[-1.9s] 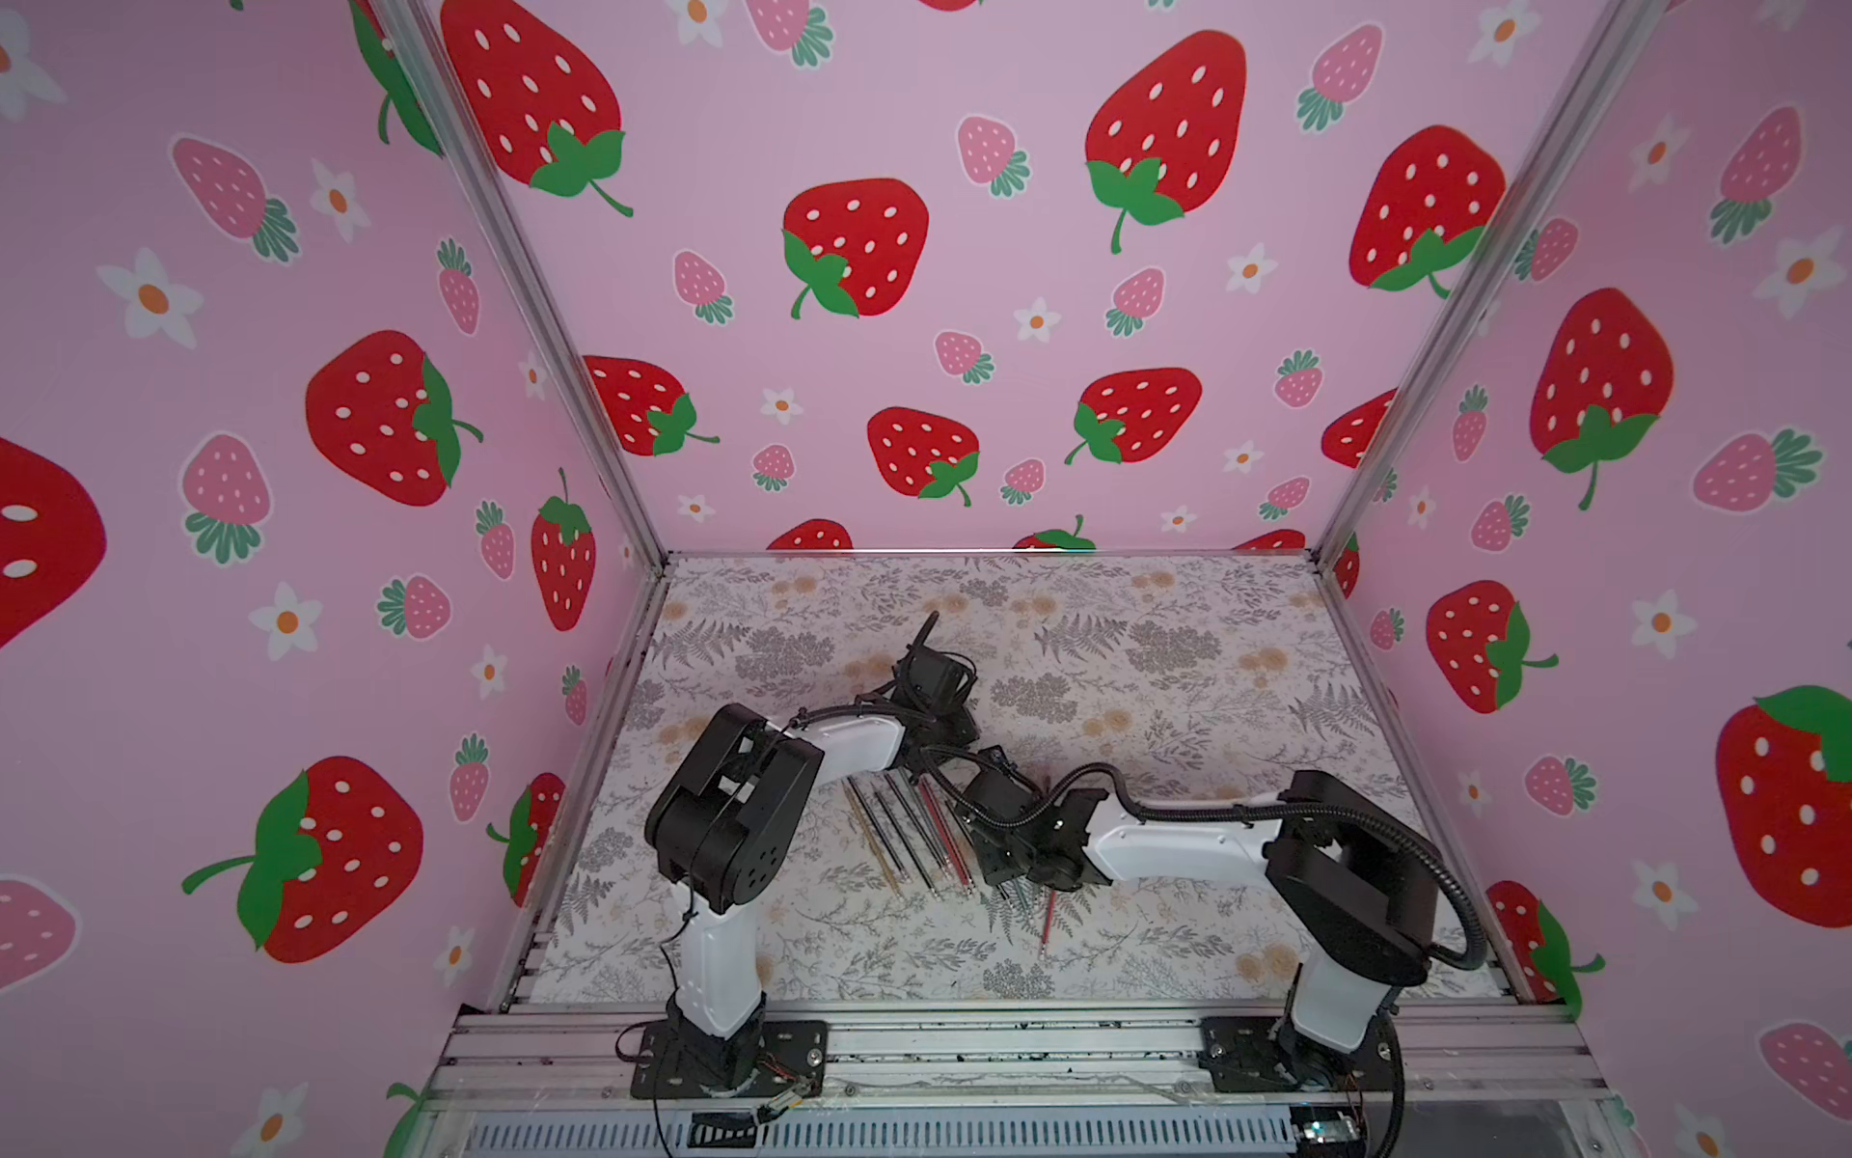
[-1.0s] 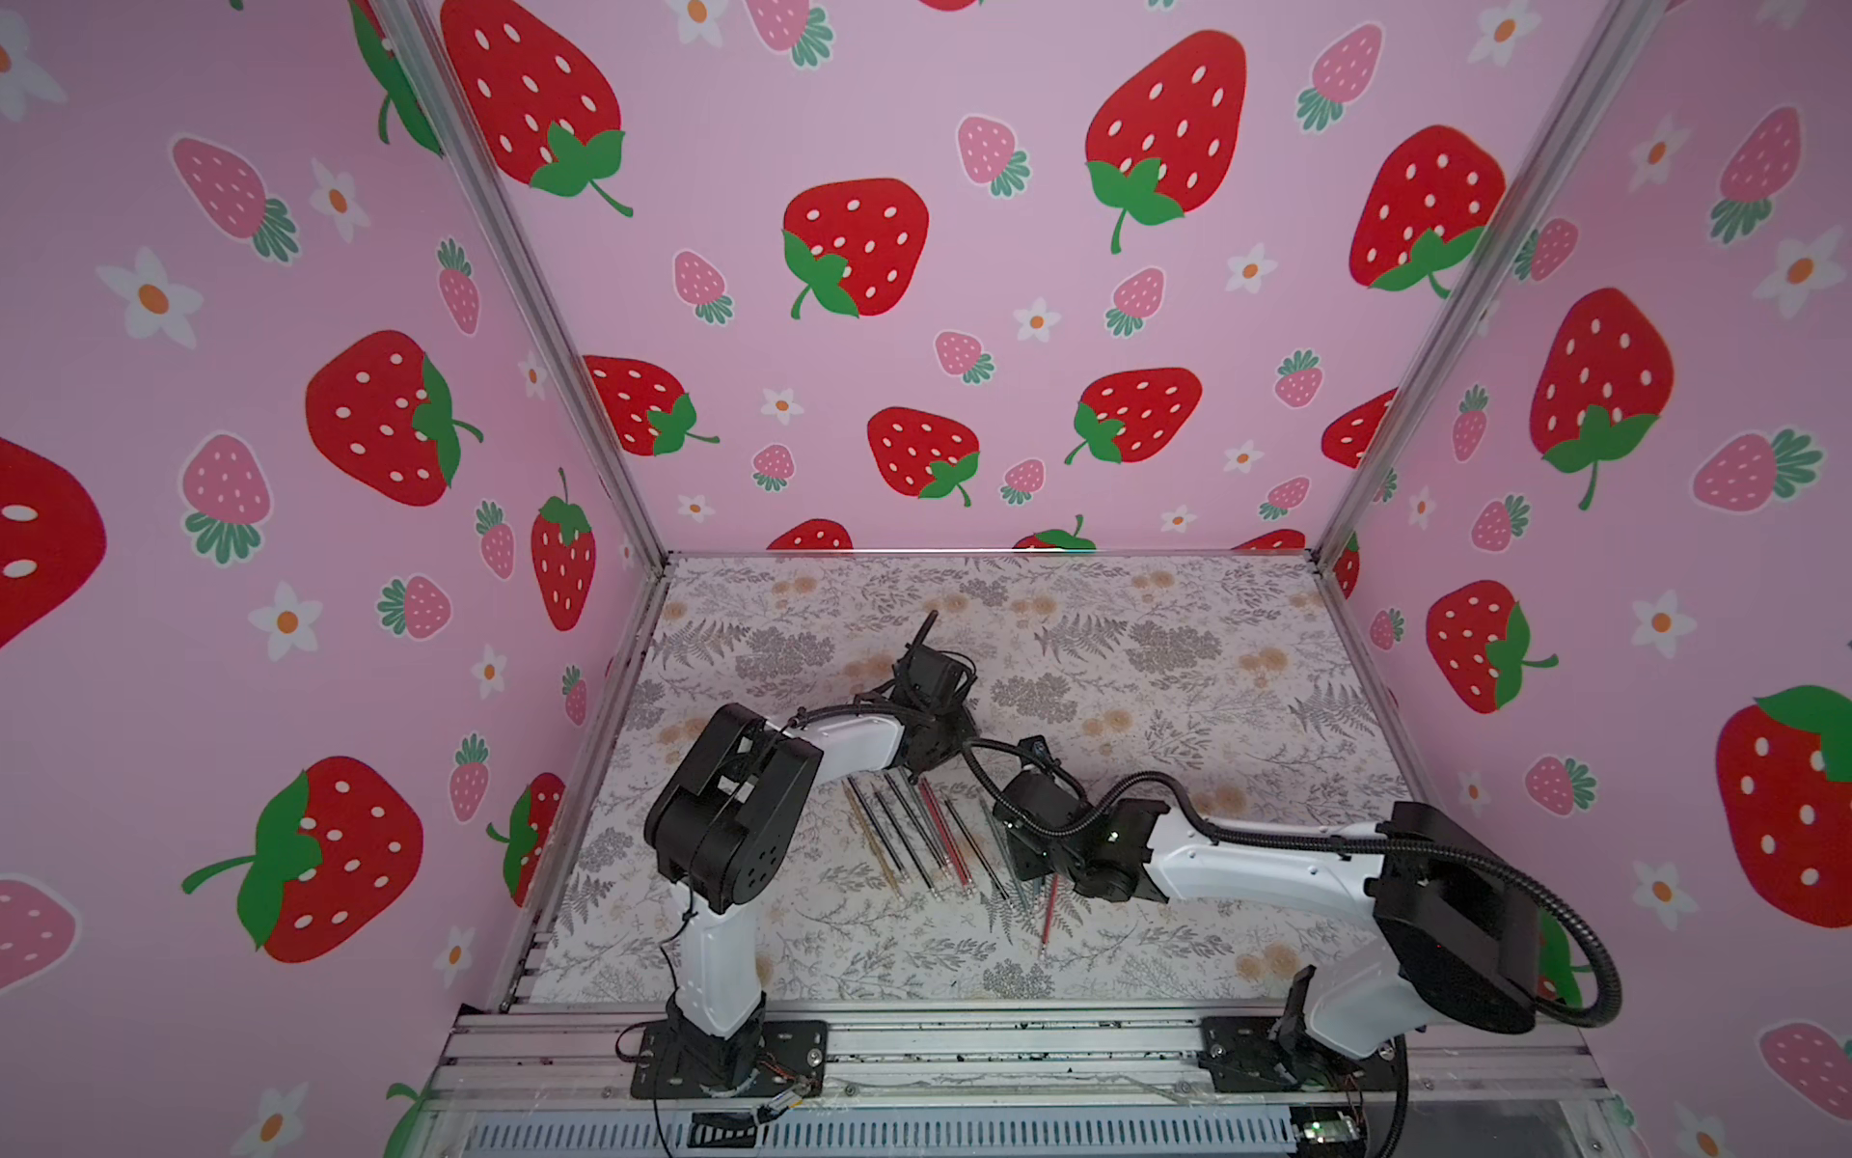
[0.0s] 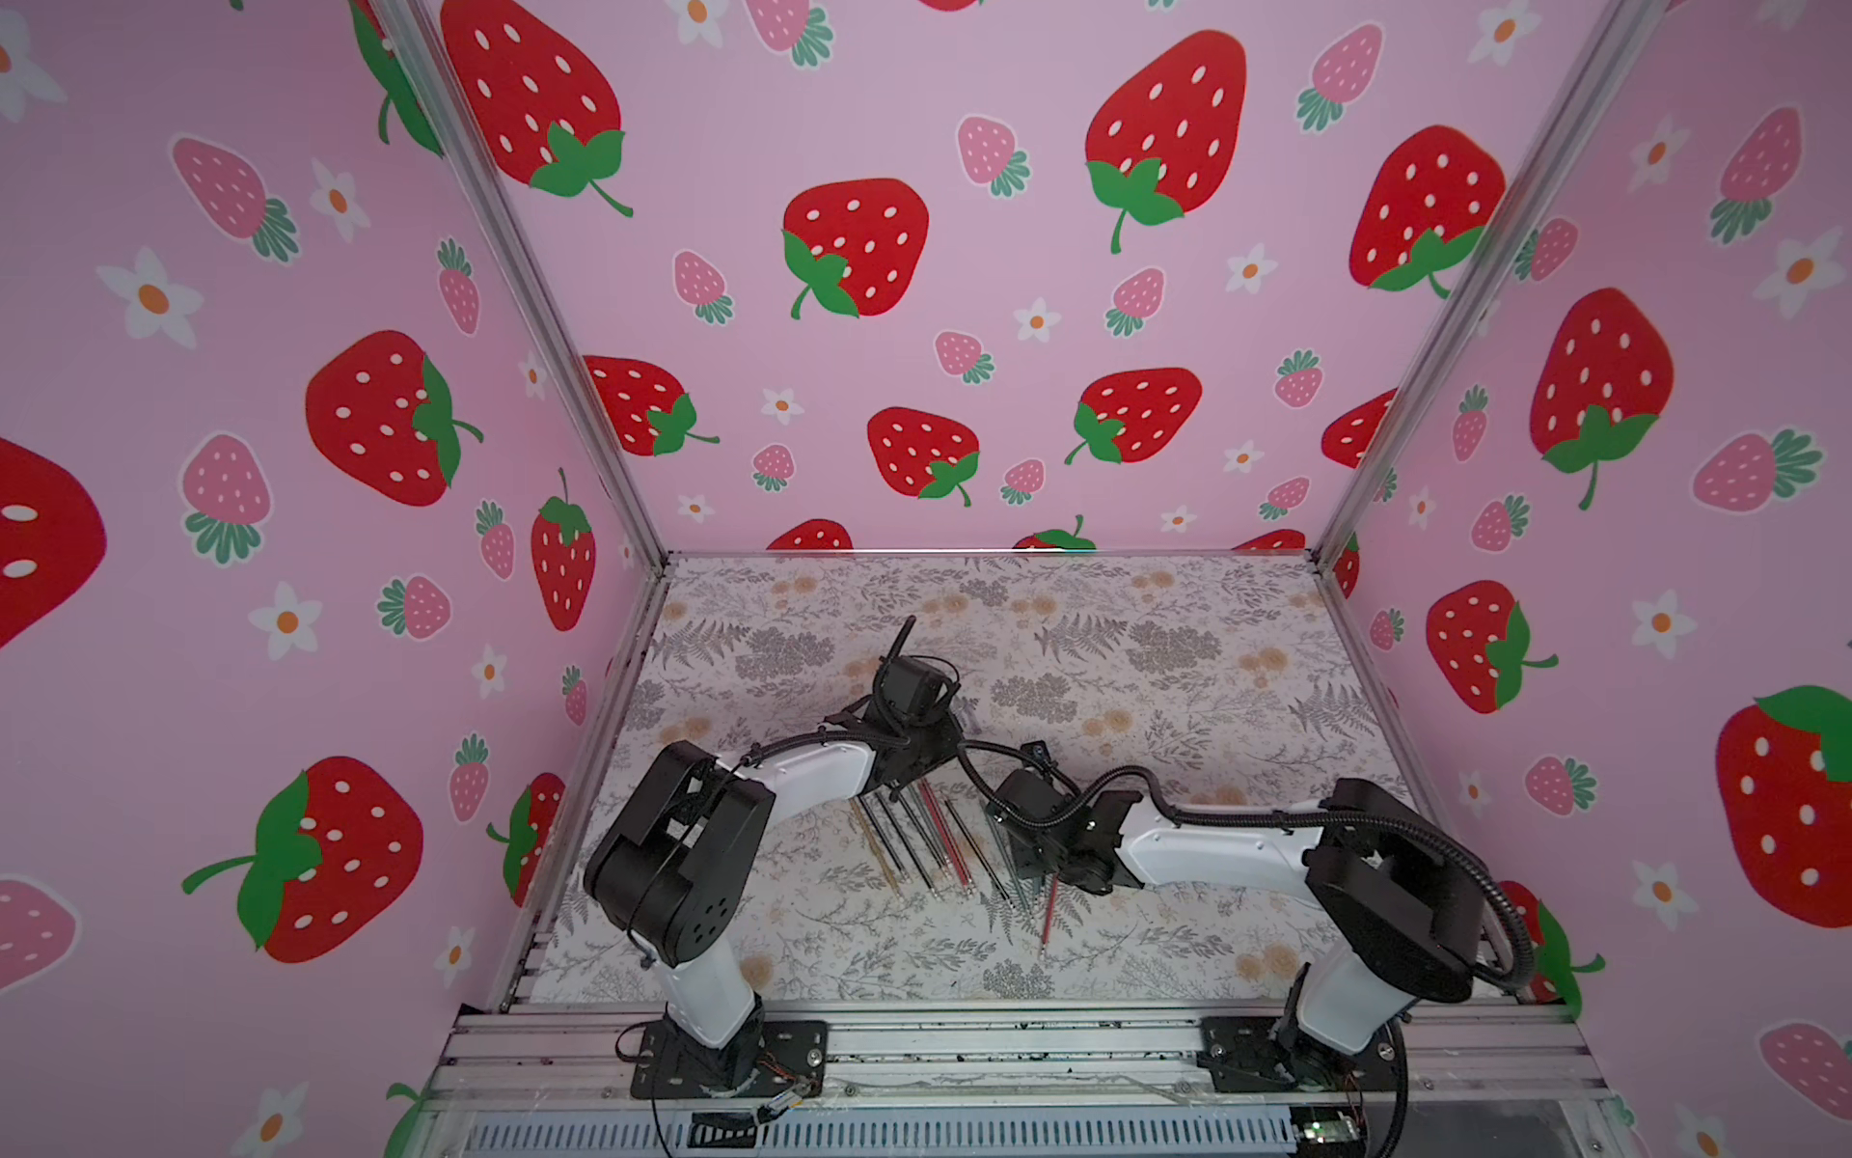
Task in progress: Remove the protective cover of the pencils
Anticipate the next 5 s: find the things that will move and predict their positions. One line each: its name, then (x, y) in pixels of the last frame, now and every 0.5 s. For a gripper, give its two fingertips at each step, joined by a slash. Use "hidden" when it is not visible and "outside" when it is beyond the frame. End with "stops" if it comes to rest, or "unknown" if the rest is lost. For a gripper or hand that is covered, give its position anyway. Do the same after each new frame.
green pencil: (1016, 868) (1016, 868) (1011, 859) (1007, 851) (1007, 848) (1009, 844) stops
robot's left gripper: (947, 744)/(958, 737) (940, 745)/(951, 738) (894, 747)/(911, 736) (882, 743)/(900, 731) (895, 739)/(914, 729) (947, 752)/(963, 745) (970, 755)/(988, 749) (986, 759)/(1000, 755) stops
robot's right gripper: (1030, 836)/(1041, 833) (1026, 835)/(1040, 833) (1017, 830)/(1032, 828) (1014, 827)/(1020, 826) stops

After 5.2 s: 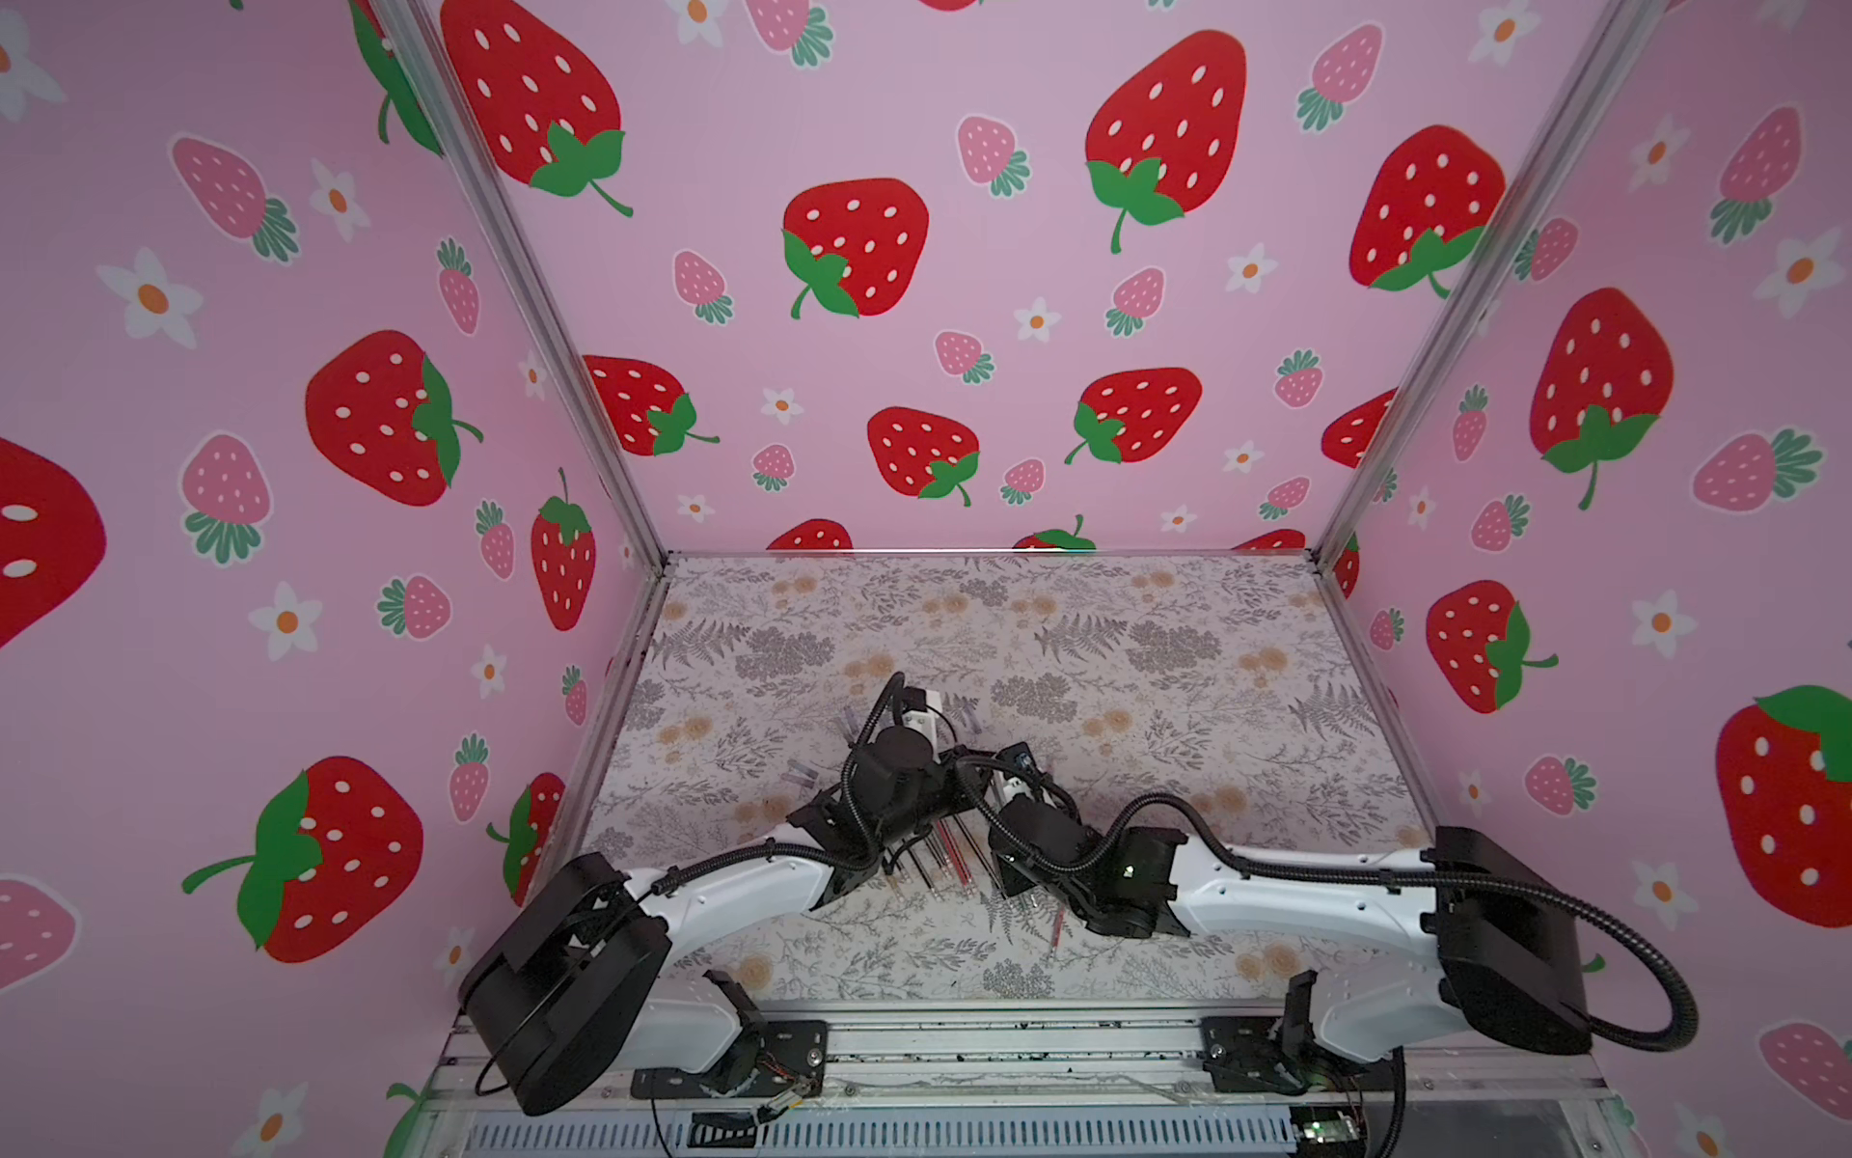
robot's left gripper: (991, 761)/(997, 759) (983, 758)/(989, 756) (975, 746)/(980, 744) (968, 743)/(973, 740) (966, 737)/(971, 734) (912, 660)/(916, 656) (921, 668)/(925, 664) (945, 690)/(950, 686) (963, 705)/(968, 702) stops

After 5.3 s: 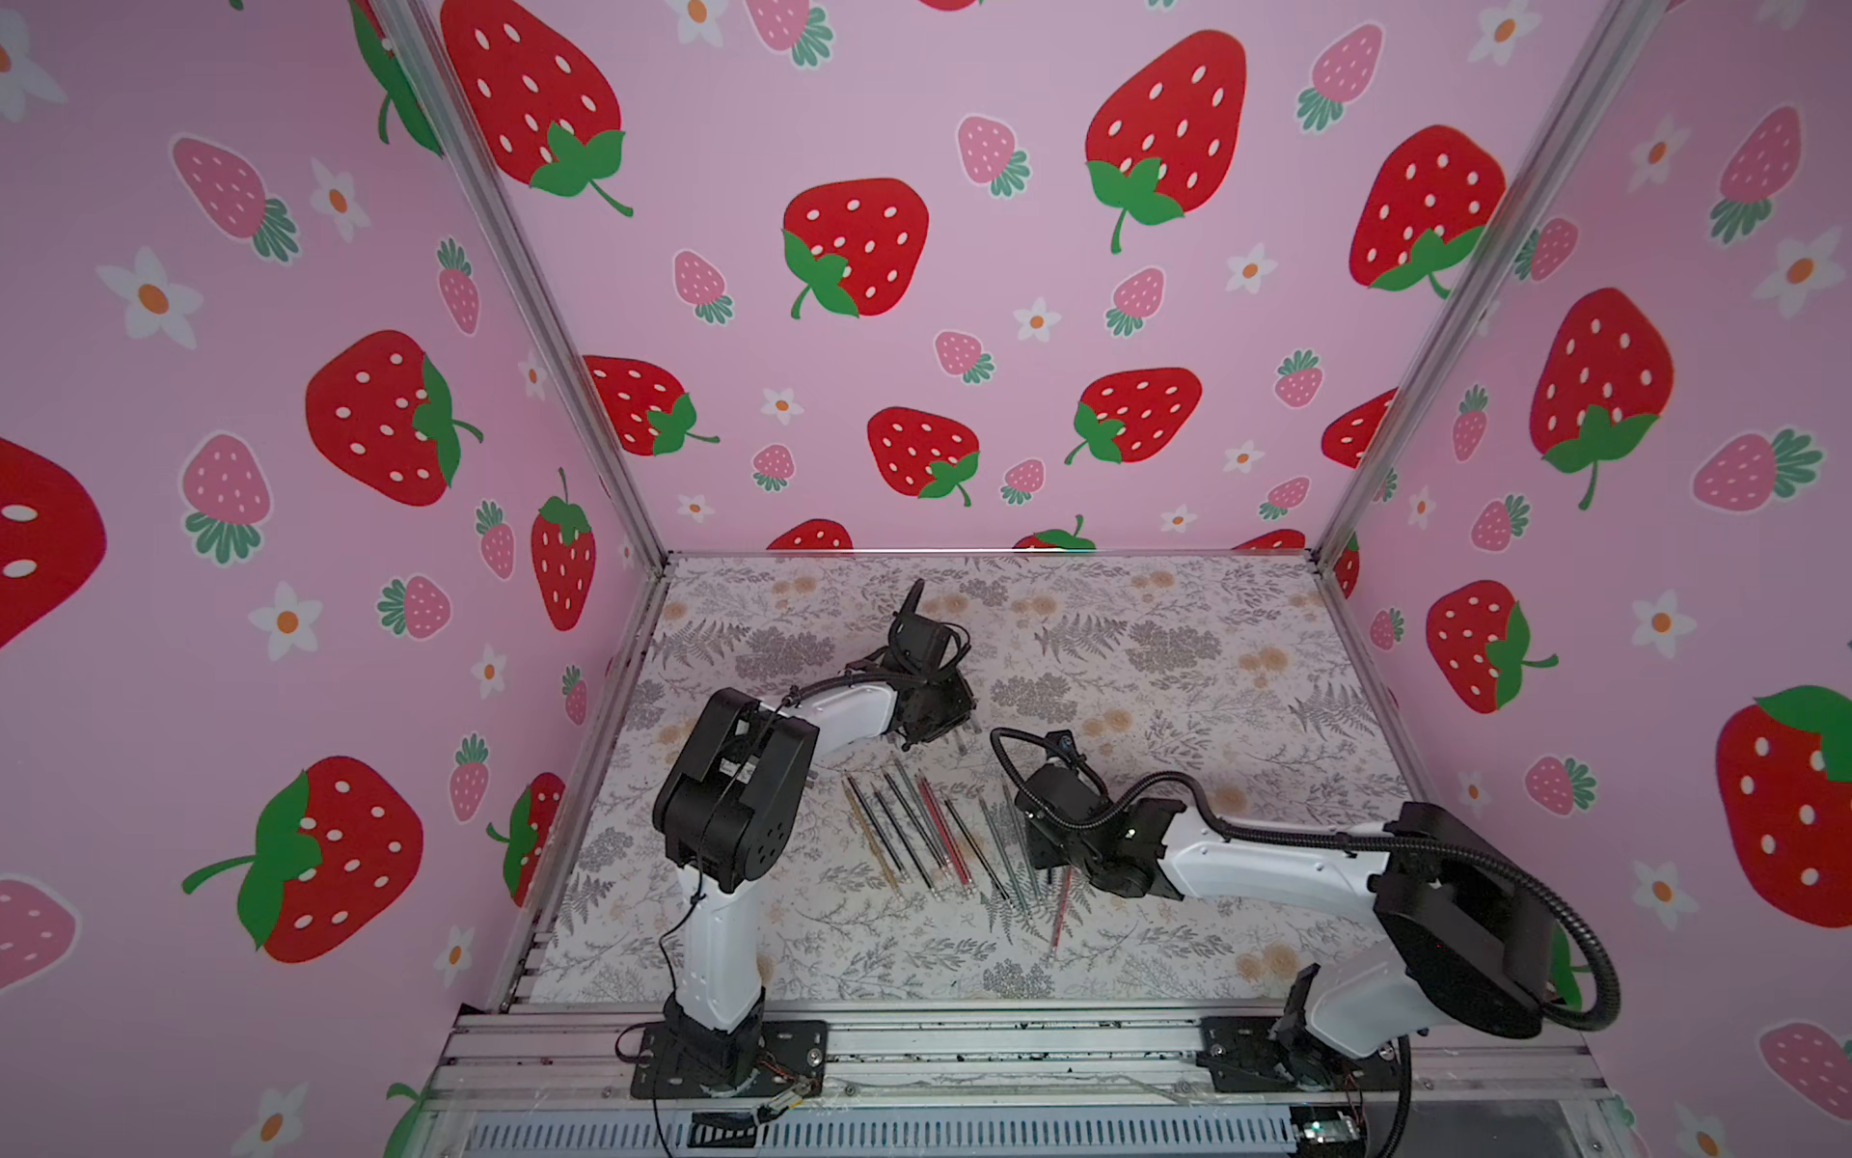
dark pencil: (1030, 860) (1036, 855) (1043, 849) (1046, 843) (1042, 833) (1050, 816) (1056, 802) stops
robot's left gripper: (963, 716)/(971, 711) (963, 716)/(972, 711) (964, 716)/(973, 711) (960, 713)/(967, 708) (944, 706)/(956, 699) (958, 706)/(971, 700) (1013, 729)/(1029, 724) (1021, 735)/(1038, 729) (1037, 731)/(1045, 728) stops

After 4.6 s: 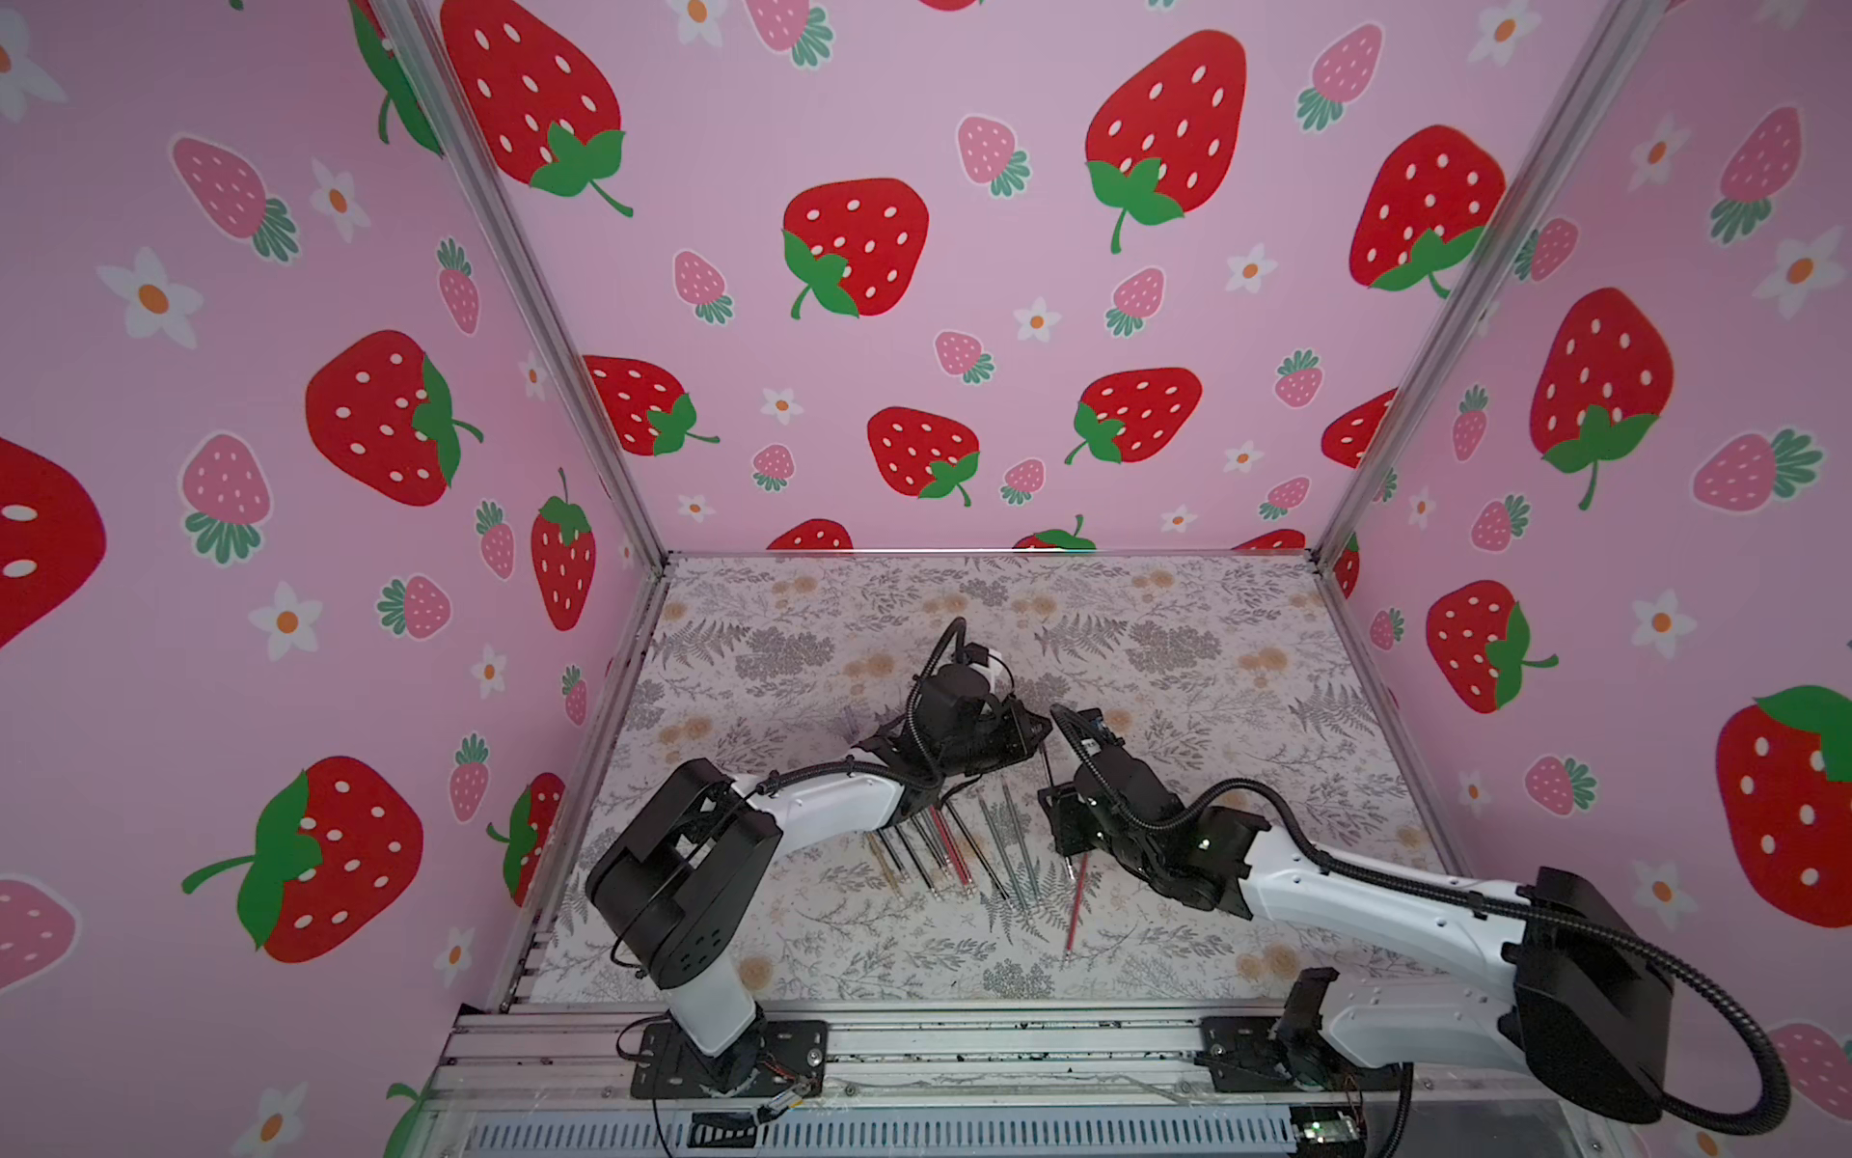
robot's left gripper: (1046, 728)/(1051, 726) (1045, 725)/(1050, 723) (1038, 725)/(1043, 723) (1031, 726)/(1036, 724) (1015, 722)/(1019, 719) (996, 711)/(1000, 708) (972, 688)/(976, 684) (993, 691)/(998, 688) (998, 705)/(1003, 702) stops
robot's right gripper: (1040, 795)/(1062, 791) (1044, 797)/(1046, 797) (1038, 800)/(1041, 800) (1033, 803)/(1036, 802) (1018, 799)/(1021, 798) (1011, 804)/(1015, 803) (1019, 809)/(1022, 808) (1051, 823)/(1055, 822) (1044, 827)/(1048, 827) (1037, 827)/(1050, 826) (1036, 812)/(1060, 809)

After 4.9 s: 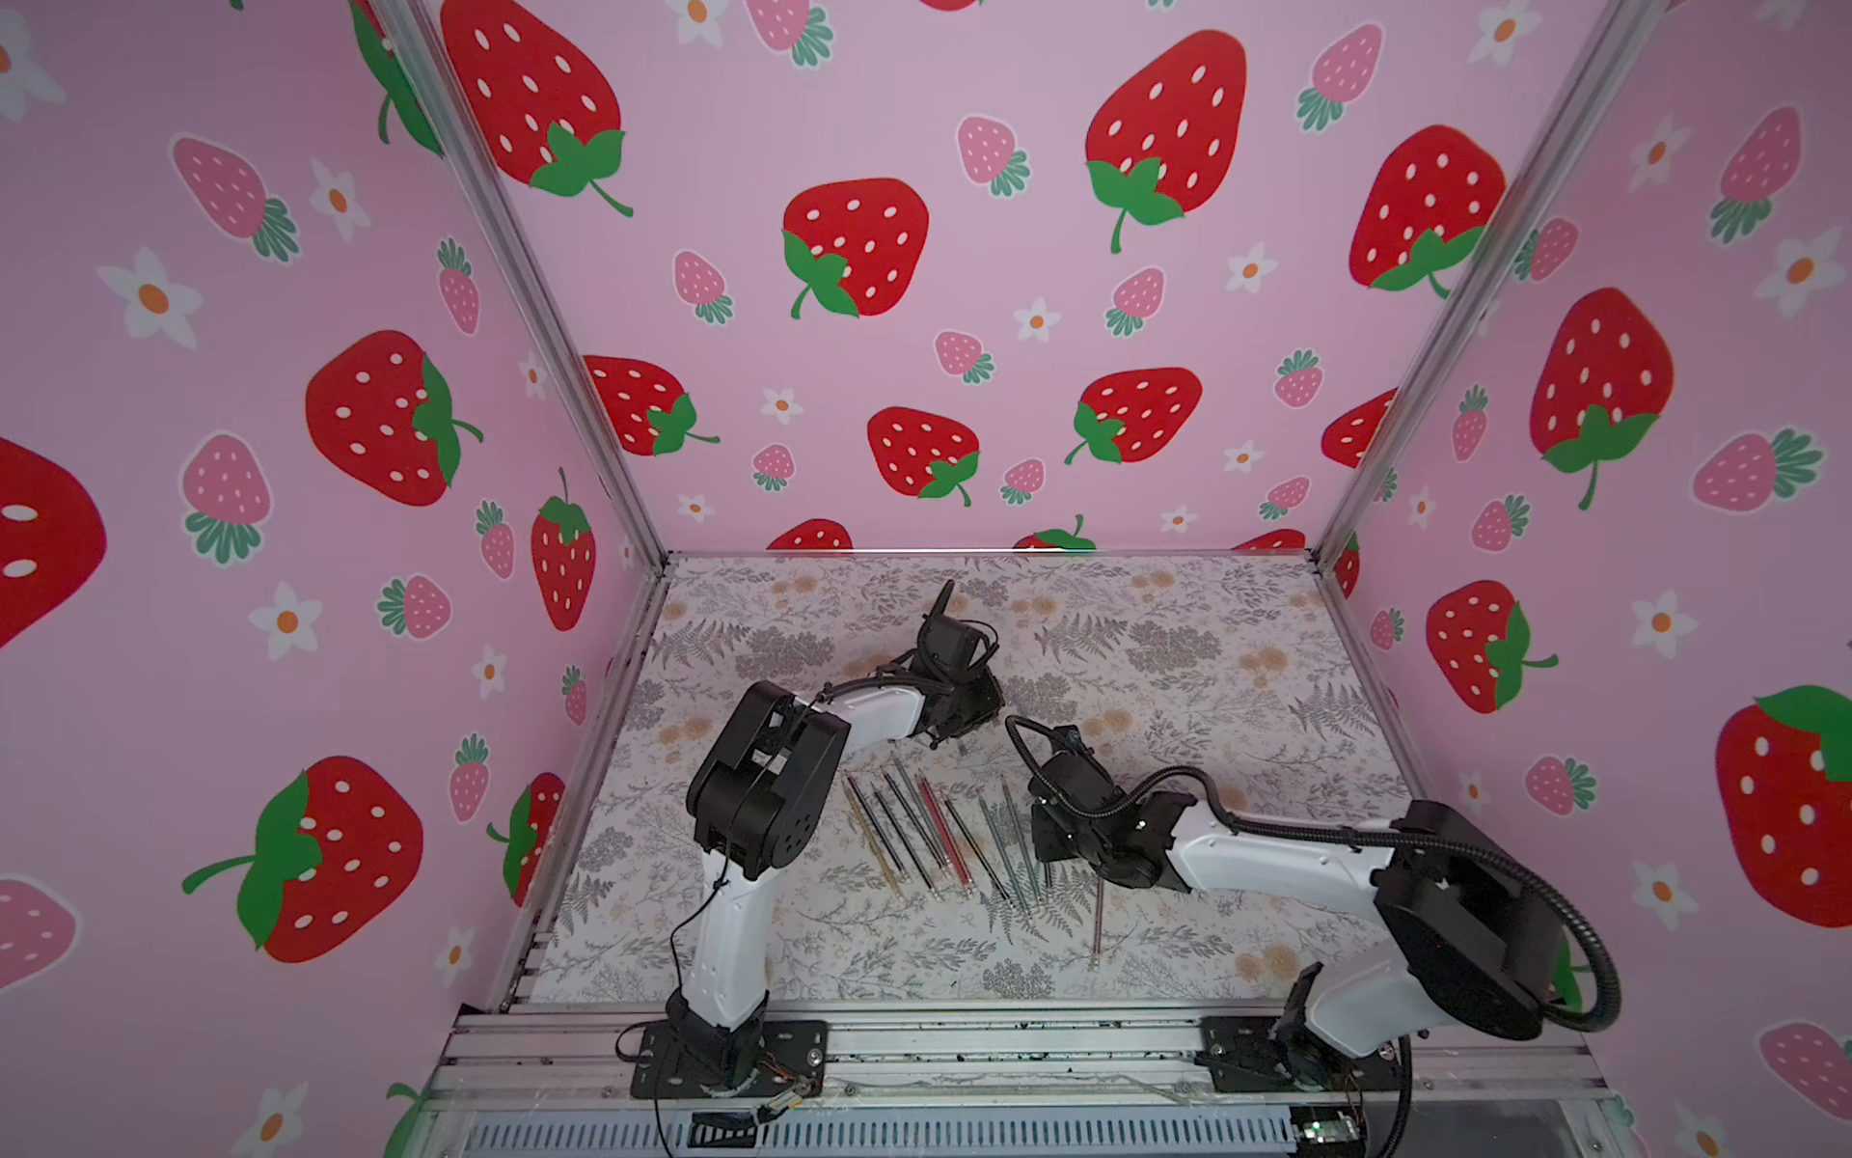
red pencil: (1100, 897) (1100, 897) (1100, 897) (1100, 897) (1093, 893) (1080, 872) (1078, 851) (1079, 851) (1085, 849) (1098, 844) (1109, 840)
robot's left gripper: (995, 709)/(1000, 706) (992, 714)/(997, 711) (991, 714)/(999, 710) (990, 714)/(1000, 709) (983, 709)/(993, 704) (969, 712)/(979, 707) (964, 720)/(974, 714) (964, 722)/(974, 716) (962, 724)/(973, 720) (1011, 751)/(1024, 747) (1033, 755)/(1049, 751)
robot's right gripper: (1035, 818)/(1057, 816) (1078, 820)/(1106, 820) (1101, 850)/(1131, 850) (1091, 865)/(1118, 865) (1082, 853)/(1097, 853) (1071, 827)/(1076, 826) (1058, 810)/(1074, 808) (1065, 823)/(1078, 822) (1066, 820)/(1069, 820) (1084, 799)/(1087, 799) (1096, 796)/(1099, 796)

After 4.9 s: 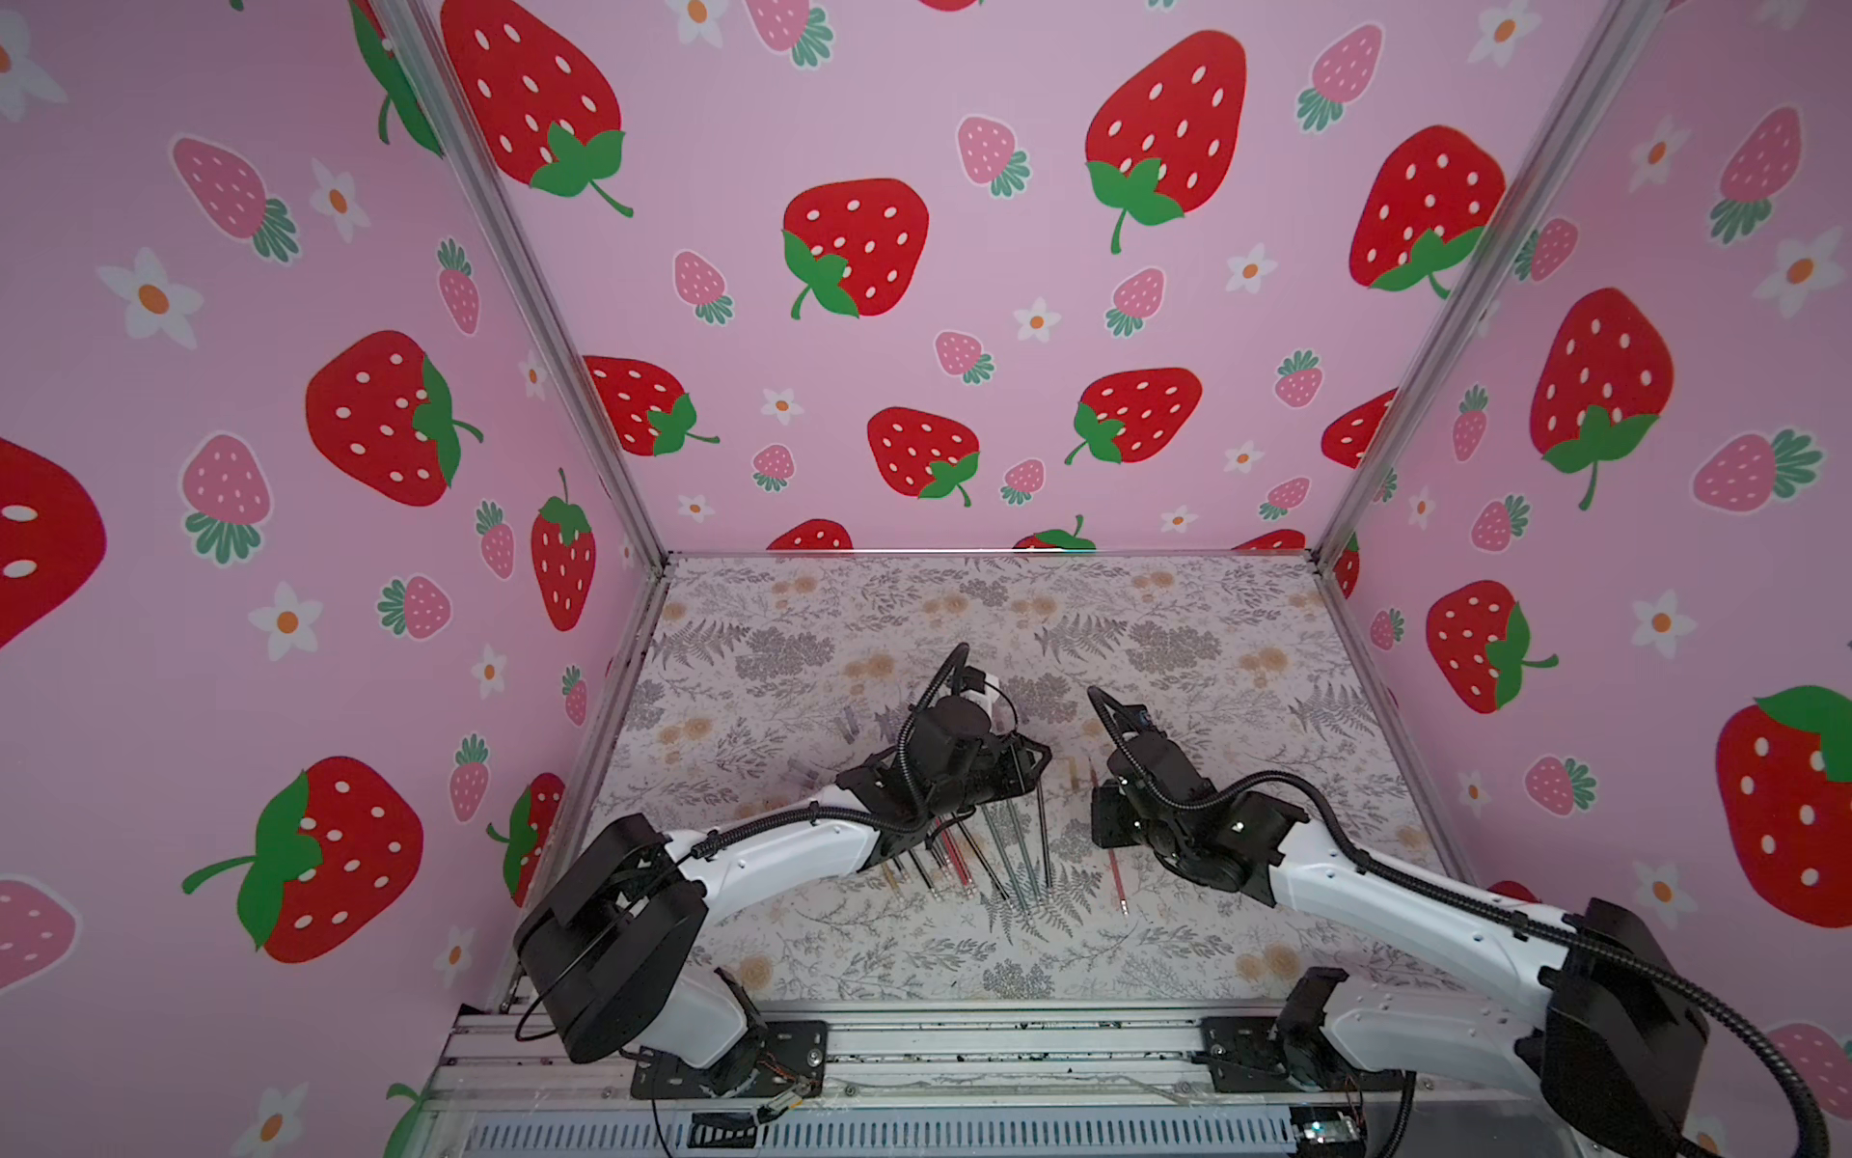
robot's left gripper: (1033, 756)/(1049, 752) (1046, 753)/(1062, 749) (1058, 748)/(1073, 744) (1058, 740)/(1070, 736) (1070, 741)/(1077, 738) (1074, 741)/(1078, 739) (1075, 740)/(1077, 739) (1077, 741)/(1078, 741) (1071, 703)/(1079, 699) (1054, 701)/(1062, 698) (1045, 706)/(1053, 703)
robot's right gripper: (1096, 797)/(1099, 797) (1101, 808)/(1104, 808) (1091, 838)/(1093, 838) (1083, 832)/(1086, 832) (1080, 820)/(1082, 820) (1078, 801)/(1080, 801) (1080, 798)/(1082, 798) (1080, 794)/(1082, 794) (1082, 794)/(1083, 794) (1082, 803)/(1101, 803) (1078, 819)/(1088, 819)

